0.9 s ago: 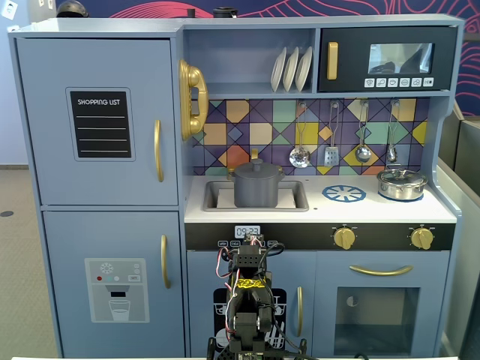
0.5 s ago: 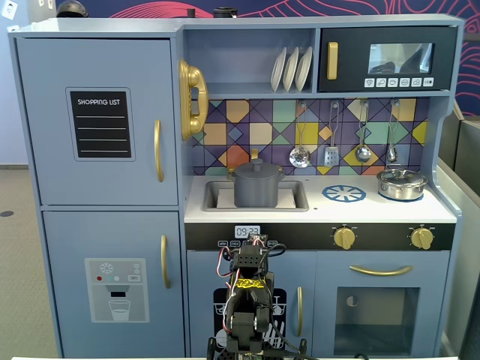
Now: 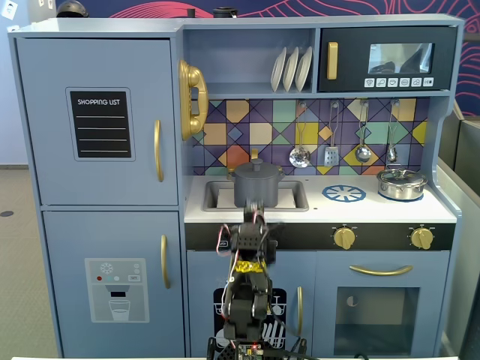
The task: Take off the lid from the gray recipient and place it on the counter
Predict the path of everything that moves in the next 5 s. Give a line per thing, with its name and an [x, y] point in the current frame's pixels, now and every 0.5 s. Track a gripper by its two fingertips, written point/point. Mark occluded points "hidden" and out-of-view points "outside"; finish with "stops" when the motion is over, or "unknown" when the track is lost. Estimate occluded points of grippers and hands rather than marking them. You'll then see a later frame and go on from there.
gray pot lid: [257, 169] [257, 169] [257, 169] [257, 169] [257, 169] [257, 169] [279, 165] [310, 160] [327, 171] [334, 193] [335, 202]
black robot gripper: [251, 228]/[257, 228] [251, 205]/[261, 205] [250, 182]/[265, 182] [250, 164]/[268, 164] [250, 163]/[264, 163] [251, 163]/[261, 163] [273, 159]/[282, 160] [304, 154]/[312, 155] [321, 164]/[329, 167] [329, 185]/[336, 188] [330, 193]/[341, 198]

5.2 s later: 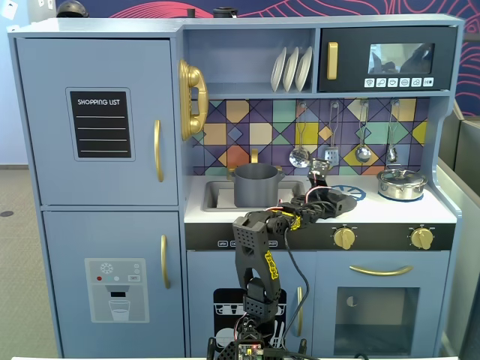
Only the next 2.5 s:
black robot gripper: [328, 193]/[342, 199] [326, 187]/[342, 194] [272, 207]/[281, 209] [251, 248]/[257, 248] [251, 262]/[256, 262] [251, 262]/[256, 262]

